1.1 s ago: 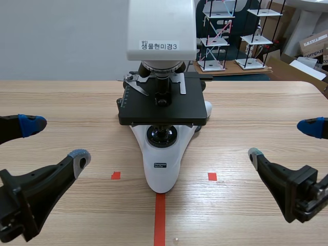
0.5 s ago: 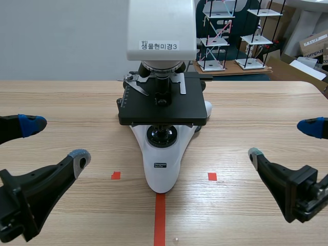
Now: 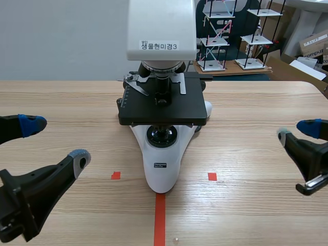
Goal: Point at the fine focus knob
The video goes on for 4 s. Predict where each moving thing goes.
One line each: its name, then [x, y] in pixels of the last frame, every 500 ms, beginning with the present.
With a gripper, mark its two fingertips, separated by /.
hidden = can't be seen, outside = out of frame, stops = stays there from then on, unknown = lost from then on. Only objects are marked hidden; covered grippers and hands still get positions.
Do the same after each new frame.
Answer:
robot's right gripper: [286, 136]/[306, 127] [279, 110]/[280, 109] [259, 88]/[259, 88] [242, 82]/[242, 82] [239, 84]/[239, 84] stops

